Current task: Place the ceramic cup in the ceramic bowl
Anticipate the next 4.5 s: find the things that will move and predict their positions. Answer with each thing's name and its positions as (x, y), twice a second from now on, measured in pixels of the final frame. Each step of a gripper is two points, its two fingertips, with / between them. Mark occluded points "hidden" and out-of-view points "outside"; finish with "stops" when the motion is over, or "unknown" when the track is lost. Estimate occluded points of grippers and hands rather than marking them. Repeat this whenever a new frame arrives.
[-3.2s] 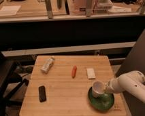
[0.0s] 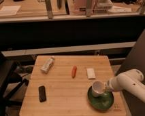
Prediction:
robot's right gripper: (105, 90)/(104, 89) (105, 89)/(104, 89) (105, 89)/(104, 89) (105, 89)/(104, 89) (105, 89)/(104, 89) (106, 89)/(104, 89) (106, 89)/(104, 89) (106, 89)/(104, 89) (106, 89)/(104, 89) (110, 89)/(100, 88)

